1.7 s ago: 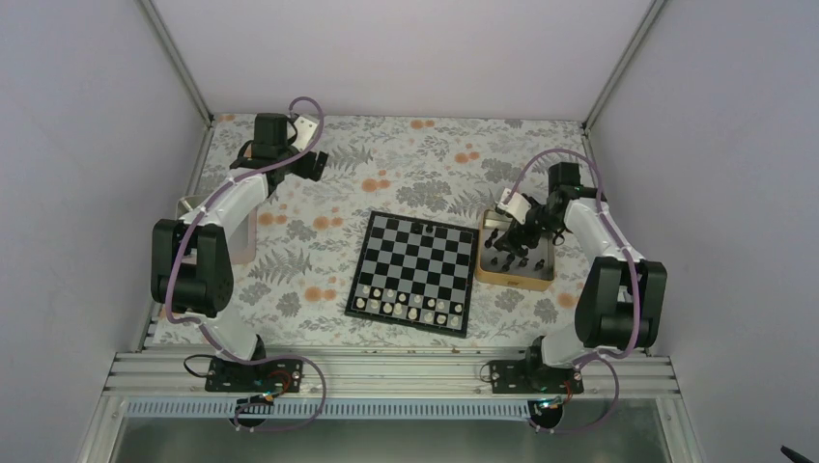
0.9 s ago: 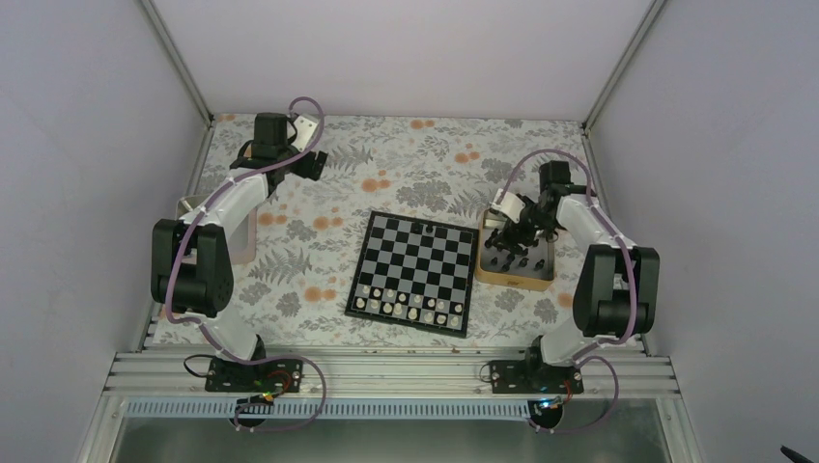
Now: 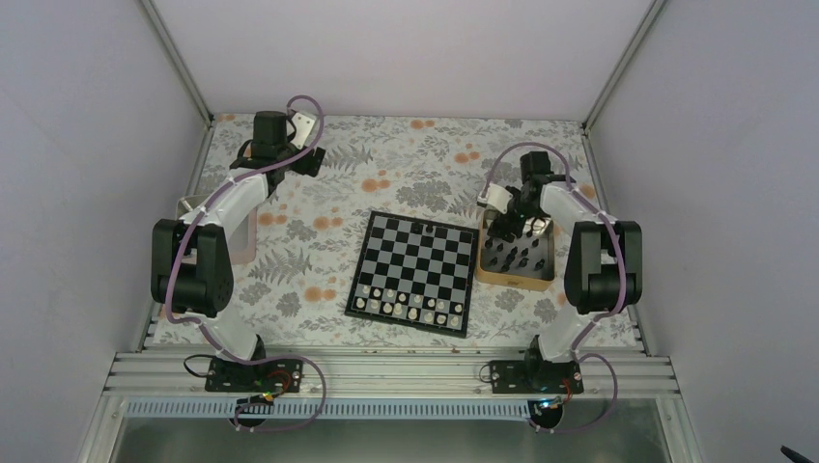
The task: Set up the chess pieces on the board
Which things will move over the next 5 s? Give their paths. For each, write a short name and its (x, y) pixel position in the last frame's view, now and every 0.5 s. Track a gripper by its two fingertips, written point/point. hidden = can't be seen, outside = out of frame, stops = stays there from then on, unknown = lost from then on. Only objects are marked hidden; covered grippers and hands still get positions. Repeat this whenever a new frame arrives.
black chess piece: (490, 244) (490, 250) (490, 252) (491, 253) (492, 253) (493, 253) (493, 253) (493, 253) (493, 253) (493, 246) (480, 226)
robot's right gripper: (489, 234)/(500, 209) (488, 238)/(498, 214) (491, 233)/(502, 207) (493, 246)/(500, 228) (490, 254)/(495, 242) (489, 255)/(492, 246) (490, 254)/(492, 250) (491, 251)/(492, 246) (490, 250)/(492, 245) (491, 249)/(491, 248) (486, 215)/(487, 214)

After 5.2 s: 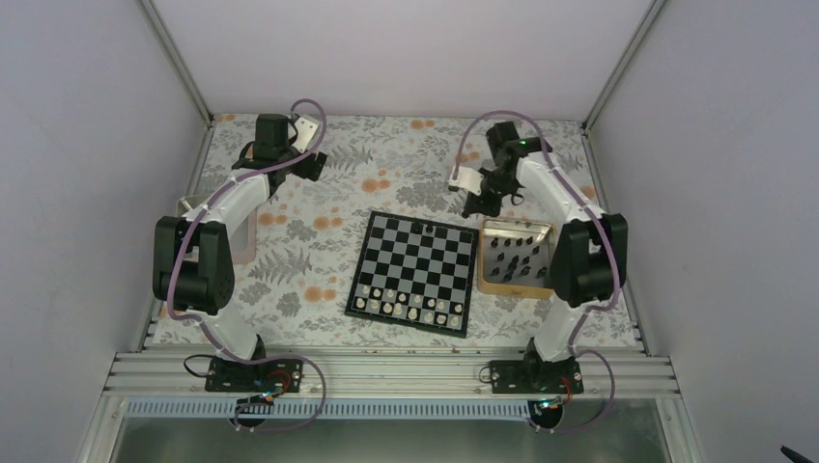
black chess piece: (466, 215) (449, 223) (442, 229) stops
black chess piece: (513, 265) (513, 265) (513, 265) (513, 265) (513, 265) (513, 265) (513, 265) (513, 265) (513, 265) (513, 265) (508, 227)
robot's right gripper: (467, 211)/(467, 210) (447, 222)/(447, 221) (442, 227)/(442, 226) (442, 230)/(442, 228) (443, 231)/(444, 219) (494, 234)/(498, 224) (507, 265)/(511, 256) (515, 262)/(519, 253) (515, 264)/(518, 258) (515, 263)/(516, 260) (514, 237)/(515, 235)

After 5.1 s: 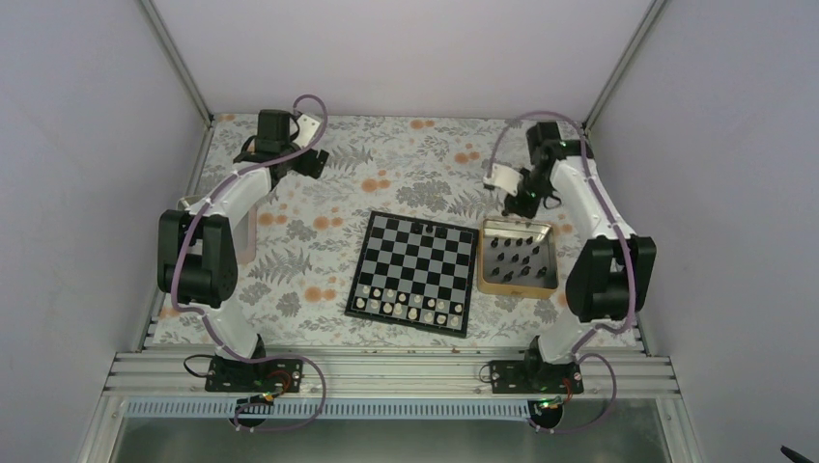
black chess piece: (505, 212) (436, 192) (400, 207) (404, 219) stops
robot's left gripper: (292, 138)/(325, 156) (281, 139)/(313, 157) (279, 148)/(311, 165) (283, 148)/(314, 165) (284, 150)/(315, 168) (283, 150)/(314, 167) (282, 153)/(313, 170) (282, 154)/(313, 171) (284, 142)/(316, 160) (300, 142)/(331, 161) (305, 146)/(334, 164)
robot's right gripper: (507, 212)/(508, 210) (433, 187)/(433, 185) (402, 205)/(402, 203) (406, 218)/(406, 217) (405, 221)/(405, 219) (406, 223)/(406, 221) (405, 224)/(405, 220) (405, 224)/(404, 215) (479, 206)/(483, 194) (520, 264)/(525, 254) (528, 270)/(532, 262)

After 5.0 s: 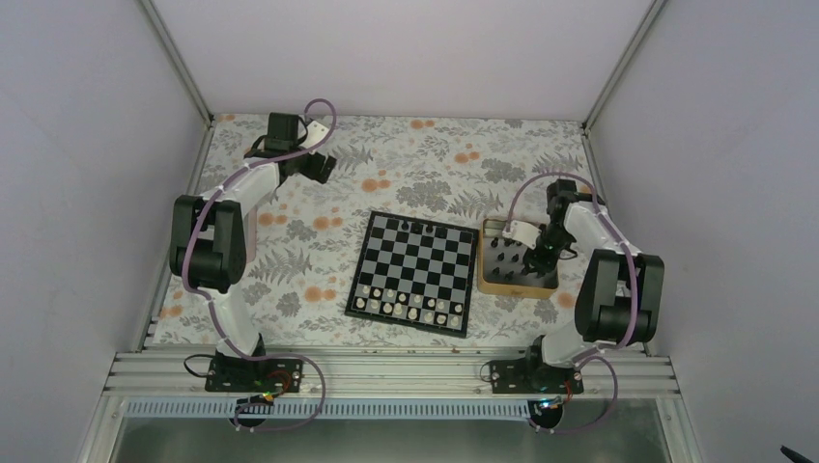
black chess piece: (526, 271) (526, 271) (526, 271) (519, 228) (448, 205) (397, 204) (392, 212) (393, 221) stops
robot's right gripper: (528, 270)/(533, 262) (528, 271)/(532, 264) (527, 270)/(528, 268) (524, 230)/(525, 228) (444, 191)/(444, 190) (396, 206)/(396, 205) (394, 212)/(394, 211) (394, 219)/(394, 218) (395, 221)/(395, 218) (393, 223)/(393, 216) (467, 199)/(469, 190)

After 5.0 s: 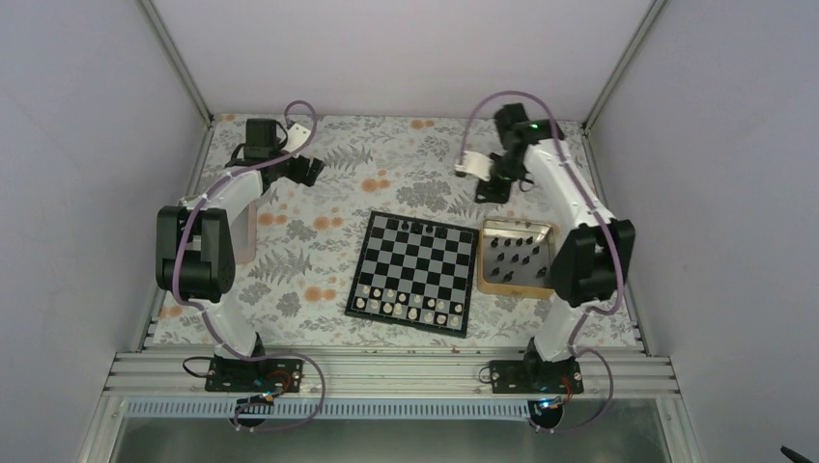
black chess piece: (494, 243) (494, 243) (494, 243) (494, 243) (494, 239) (491, 227) (436, 202) (392, 203) (381, 217) stops
robot's left gripper: (293, 148)/(323, 165) (302, 148)/(332, 167) (306, 148)/(335, 167) (309, 150)/(338, 170) (309, 150)/(338, 170) (309, 150)/(338, 170) (311, 152)/(339, 173) (310, 157)/(338, 178) stops
robot's right gripper: (476, 202)/(478, 194) (529, 250)/(534, 243) (528, 251)/(533, 244) (500, 246)/(503, 238) (493, 241)/(496, 235) (494, 230)/(495, 228) (436, 188)/(437, 185) (380, 209)/(380, 206) (380, 217)/(380, 214) stops

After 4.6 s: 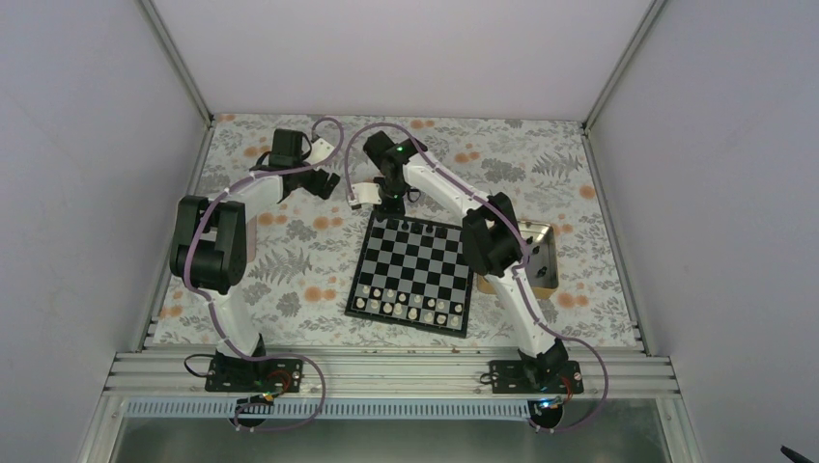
black chess pawn: hidden hidden (500, 257) (500, 257) (500, 257) (500, 257) (500, 257) (482, 227) (428, 217) (380, 226) (378, 231)
robot's right gripper: (380, 220)/(379, 216) (379, 219)/(379, 209) (481, 188)/(485, 176) (508, 257)/(512, 248) (502, 258)/(505, 250) (500, 254)/(501, 252) (501, 256)/(501, 255) (491, 232)/(491, 230) (416, 207)/(416, 206) (382, 227)/(382, 226) (380, 232)/(380, 231)

